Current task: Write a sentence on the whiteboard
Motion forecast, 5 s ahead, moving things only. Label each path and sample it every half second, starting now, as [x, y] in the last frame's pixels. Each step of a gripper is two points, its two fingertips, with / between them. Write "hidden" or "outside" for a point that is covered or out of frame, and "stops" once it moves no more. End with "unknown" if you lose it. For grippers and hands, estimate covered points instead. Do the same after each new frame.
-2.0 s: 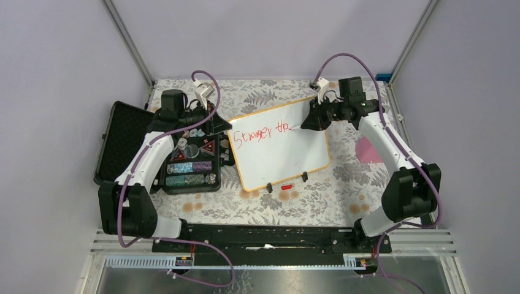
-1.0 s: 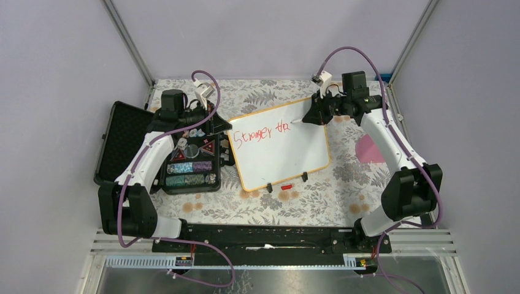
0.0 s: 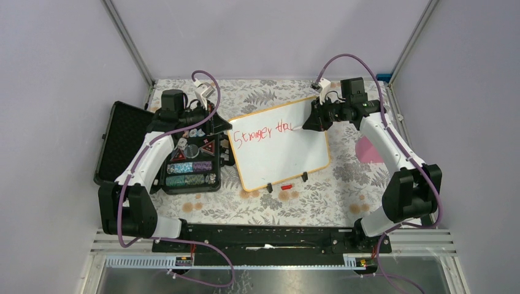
white marker with red tip: [301, 128] [301, 123] [302, 122] [303, 121] [304, 122] [305, 128] [300, 135] [286, 149] [276, 155] [271, 154] [266, 154]
robot's left gripper: [231, 126]/[232, 126] [232, 126]/[232, 126] [232, 126]/[232, 126] [232, 126]/[233, 126] [232, 126]/[232, 126] [232, 126]/[233, 126] [231, 129]/[236, 132] [217, 132]/[225, 137] [220, 141]/[227, 146] [231, 144]/[236, 149] [235, 145]/[237, 147]
robot's right gripper: [304, 126]/[304, 126] [304, 122]/[304, 122] [305, 120]/[305, 119] [307, 119]/[308, 118] [308, 120]/[308, 120] [308, 126]/[309, 126] [304, 131]/[304, 130] [285, 147]/[286, 146] [278, 158]/[278, 157] [270, 155]/[270, 155] [268, 152]/[268, 152]

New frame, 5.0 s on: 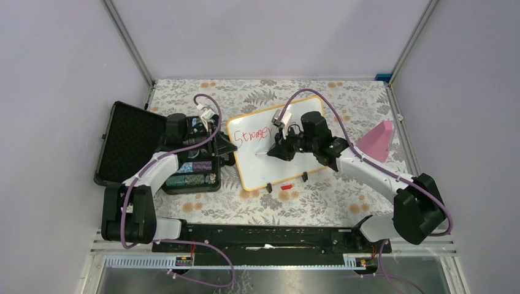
white marker with red tip: [266, 153] [266, 158] [267, 158] [267, 158] [268, 160] [269, 163] [270, 165] stops
robot's right gripper: [268, 152]/[268, 151] [269, 157]/[269, 156] [270, 156]/[270, 155] [269, 157]/[270, 156] [270, 159]/[271, 158] [273, 167]/[273, 166] stops

